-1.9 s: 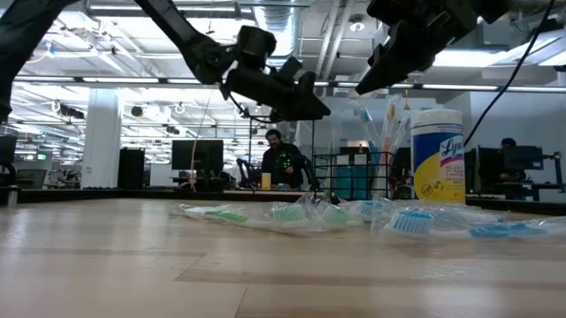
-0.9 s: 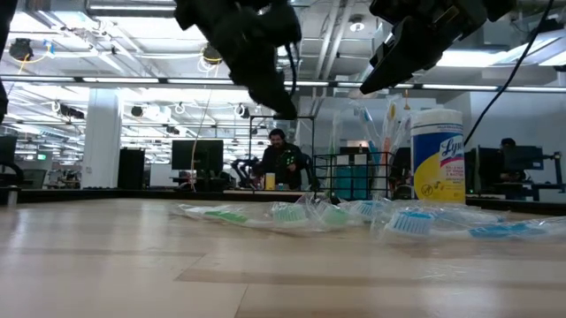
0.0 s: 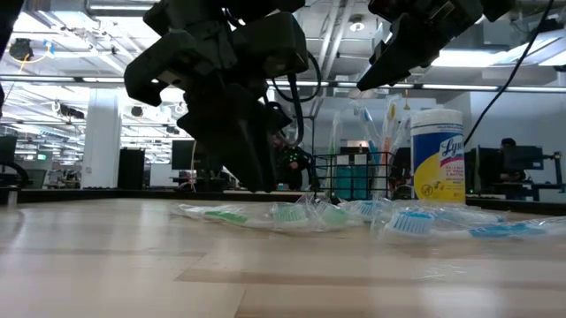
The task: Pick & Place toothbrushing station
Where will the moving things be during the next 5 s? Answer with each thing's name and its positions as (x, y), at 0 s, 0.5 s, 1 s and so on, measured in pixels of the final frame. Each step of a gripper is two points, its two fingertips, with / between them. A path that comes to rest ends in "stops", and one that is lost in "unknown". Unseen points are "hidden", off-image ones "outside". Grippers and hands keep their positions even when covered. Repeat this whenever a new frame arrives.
green wrapped toothbrush: (251, 217) (253, 217) (253, 216) (248, 204) (268, 169) (289, 150) (310, 132) (318, 87) (319, 73) (319, 83) (321, 95)
robot's left gripper: (271, 191)/(258, 191) (272, 230)/(257, 234) (274, 235)/(266, 237) (287, 207)/(287, 207) (311, 161)/(311, 161) (331, 126)/(331, 126) (336, 110)/(336, 110) (332, 59)/(332, 59) (319, 55)/(319, 55) (321, 71)/(321, 71) (325, 80)/(325, 80)
robot's right gripper: (365, 81)/(360, 87) (365, 81)/(360, 87) (365, 81)/(360, 87) (366, 82)/(360, 88) (371, 82)/(365, 88) (372, 84)/(366, 90) (379, 88)/(372, 94) (382, 81)/(374, 88) (376, 85)/(369, 92) stops

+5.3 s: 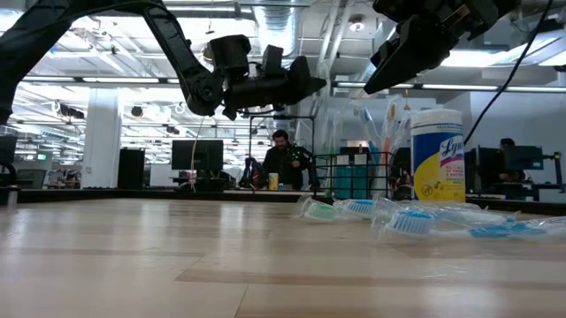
green wrapped toothbrush: (322, 102) (323, 109) (322, 124) (322, 137) (322, 144) (321, 148) stops
robot's left gripper: (326, 82)/(326, 82) (326, 86)/(326, 86) (327, 96)/(327, 96) (329, 104)/(329, 103) (321, 119)/(324, 117) (316, 130)/(322, 125) (307, 129)/(313, 124) (284, 111)/(288, 105) (283, 100)/(286, 93) stops
robot's right gripper: (374, 86)/(367, 91) (368, 87)/(362, 92) (368, 87)/(362, 92) (369, 87)/(363, 92) (373, 91)/(367, 96) (370, 92)/(366, 98) (395, 120)/(393, 125) (431, 175)/(430, 176) (433, 200)/(433, 199) (430, 202)/(430, 200) (435, 221)/(434, 219)

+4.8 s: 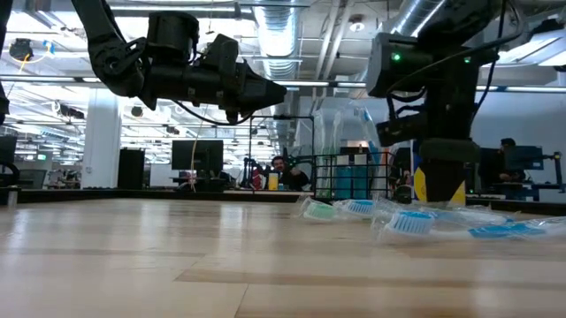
blue wrapped toothbrush: (417, 208) (411, 195) (372, 155) (362, 125) (352, 115) (336, 127) (307, 106) (304, 103) (305, 110) hidden hidden
robot's left gripper: (285, 98)/(287, 92) (286, 97)/(288, 90) (299, 86)/(300, 77) (308, 108)/(310, 96) (299, 108)/(302, 92) (291, 112)/(294, 93) (282, 110)/(284, 89) (269, 110)/(270, 102) (276, 124)/(277, 122) (301, 80)/(301, 79) (309, 21)/(309, 20)
robot's right gripper: (435, 223)/(434, 219) (433, 199)/(433, 199) (397, 162)/(397, 162) (387, 131)/(387, 131) (383, 119)/(383, 119) (364, 135)/(364, 135) (338, 110)/(338, 110) (336, 110)/(336, 110) (340, 94)/(336, 92) (352, 45)/(351, 50) outside/(358, 3)

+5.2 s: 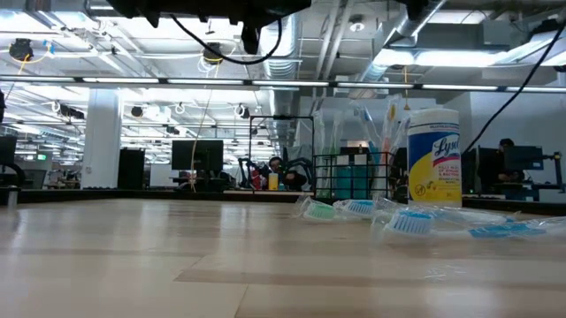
blue wrapped toothbrush: hidden hidden hidden hidden hidden (324, 4) (338, 14) (350, 38) (348, 65) (342, 93) (336, 120)
robot's left gripper: (312, 0)/outside outside (324, 12)/(324, 11) (328, 12)/(328, 11) (330, 13)/(330, 12) (329, 16)/(330, 11) (325, 22)/(328, 13) stops
robot's right gripper: outside outside outside outside outside outside outside (353, 23)/(353, 23) (342, 63)/(342, 63) (339, 93)/(339, 93) (337, 100)/(337, 100)

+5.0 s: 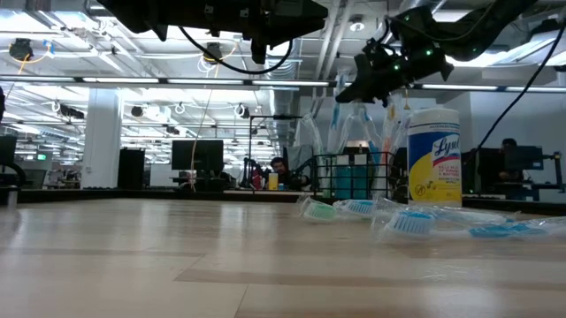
blue wrapped toothbrush: (336, 120) (333, 136) (332, 146) (333, 152) stops
blue wrapped toothbrush: (424, 214) (424, 214) (424, 214) (424, 214) (424, 214) (424, 214) (424, 214) (425, 214) (424, 209) (417, 197) (411, 185)
robot's right gripper: (337, 100)/(337, 100) (332, 112)/(333, 113) (330, 110)/(335, 115) (326, 95)/(332, 101) (360, 78)/(360, 84) (419, 93)/(411, 102) (484, 141)/(473, 147) (504, 208)/(491, 206) (509, 236)/(497, 231) (491, 222)/(491, 222) (474, 184)/(474, 184)

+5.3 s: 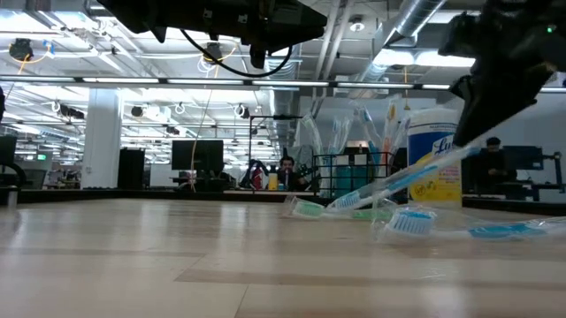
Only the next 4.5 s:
blue wrapped toothbrush: (407, 178) (413, 189) (420, 201) (426, 213) (421, 165) (404, 85) (388, 29) (382, 7) (377, 3) (376, 2)
robot's left gripper: (325, 30)/(327, 22) (325, 30)/(327, 22) (325, 30)/(327, 22) (325, 30)/(327, 22) (325, 30)/(327, 22) (325, 30)/(327, 22) outside outside outside outside
robot's right gripper: (458, 144)/(458, 144) (484, 185)/(482, 185) (483, 224)/(465, 214) (485, 234)/(483, 233) (466, 179)/(465, 179) (436, 100)/(436, 100) (401, 46)/(401, 46) (388, 21)/(388, 22) (381, 17)/(381, 17) (379, 16)/(379, 16)

